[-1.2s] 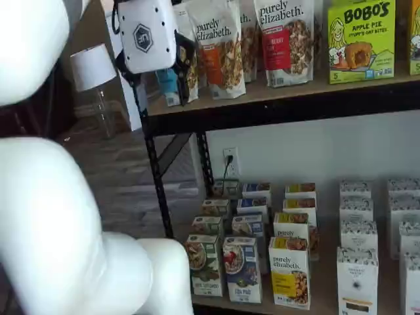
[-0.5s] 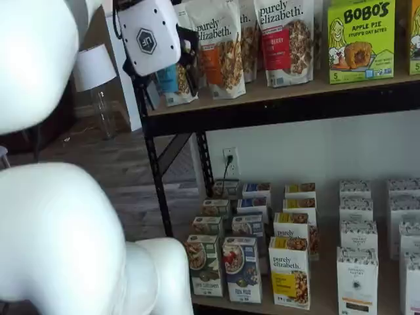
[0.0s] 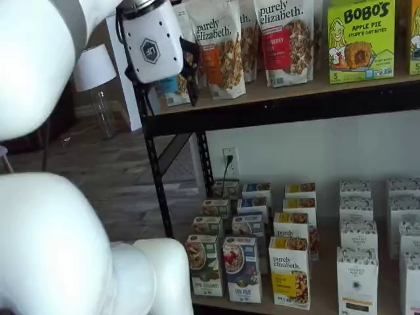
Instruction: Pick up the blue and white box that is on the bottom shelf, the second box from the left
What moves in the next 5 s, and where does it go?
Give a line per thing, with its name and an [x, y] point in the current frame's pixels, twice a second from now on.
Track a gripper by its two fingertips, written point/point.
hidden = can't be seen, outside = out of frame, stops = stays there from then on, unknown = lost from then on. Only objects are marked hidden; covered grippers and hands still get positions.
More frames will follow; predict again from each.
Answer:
gripper: [157, 108]/[193, 99] [162, 127]/[197, 120] [169, 150]/[202, 144] [172, 174]/[204, 171] [176, 197]/[206, 196] [182, 215]/[211, 215] [187, 231]/[215, 231] [191, 240]/[218, 241] [195, 245]/[222, 246] [197, 250]/[223, 251] [201, 253]/[226, 253]

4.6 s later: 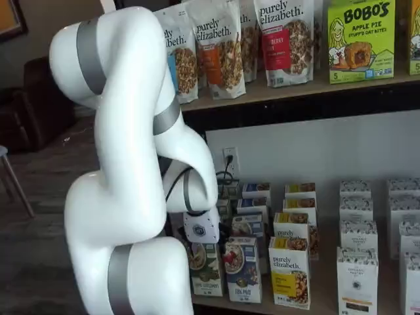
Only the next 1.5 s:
gripper: [197, 251]/[223, 252] [201, 253]/[227, 254] [205, 252]/[230, 253] [207, 249]/[231, 249]

